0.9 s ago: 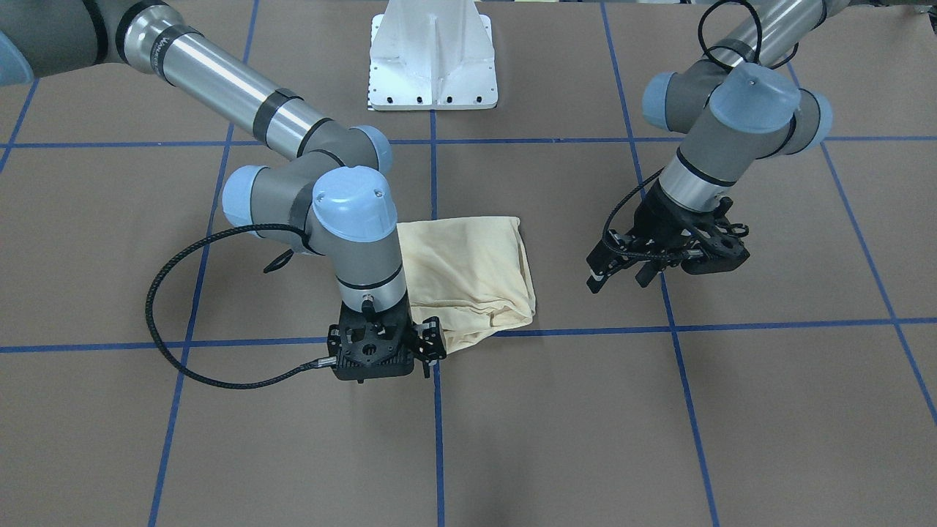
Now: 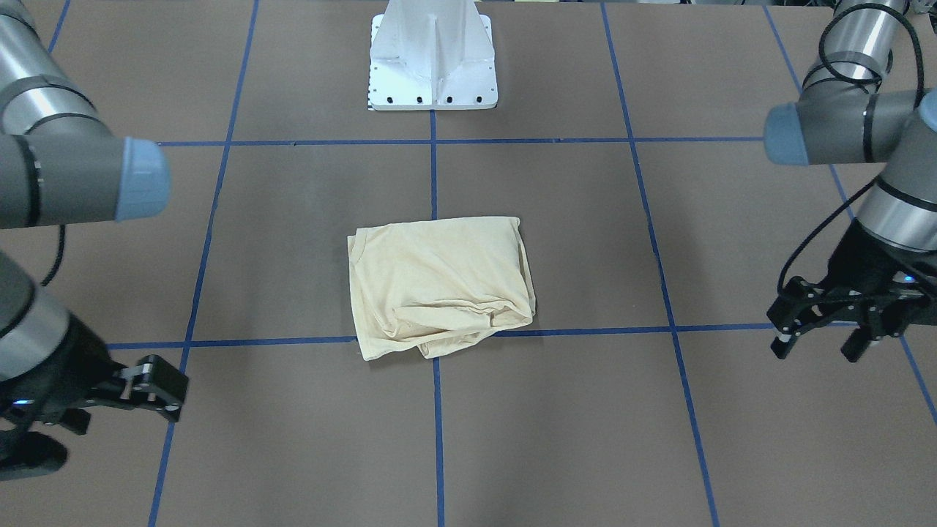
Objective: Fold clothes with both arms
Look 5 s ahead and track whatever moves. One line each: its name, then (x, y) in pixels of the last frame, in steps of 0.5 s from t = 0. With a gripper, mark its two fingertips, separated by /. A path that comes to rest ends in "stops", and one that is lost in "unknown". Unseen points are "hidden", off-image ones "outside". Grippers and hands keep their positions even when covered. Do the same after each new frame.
robot's left gripper: (832, 355)/(767, 352) outside/(900, 365) outside outside outside outside outside outside outside outside outside
robot's right gripper: (189, 412)/(105, 423) outside outside outside outside outside outside stops

